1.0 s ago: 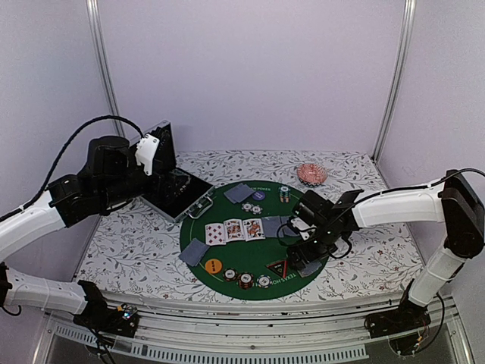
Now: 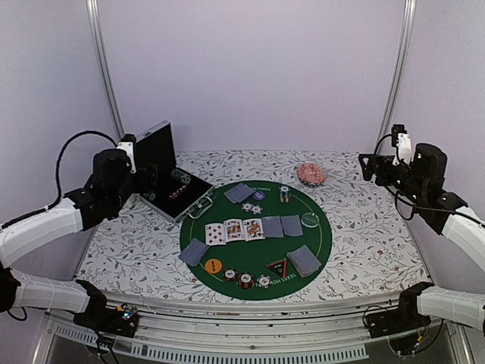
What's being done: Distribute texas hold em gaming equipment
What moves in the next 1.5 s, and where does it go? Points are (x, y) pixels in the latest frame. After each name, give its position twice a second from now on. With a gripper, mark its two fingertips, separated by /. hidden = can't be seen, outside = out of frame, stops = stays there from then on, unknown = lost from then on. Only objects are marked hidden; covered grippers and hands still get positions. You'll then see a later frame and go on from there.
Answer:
left gripper: (155, 185)/(155, 168) (138, 206)/(134, 190) stops
right gripper: (367, 179)/(360, 158) (372, 209)/(373, 190) (368, 209)/(369, 189) (366, 209)/(366, 187)

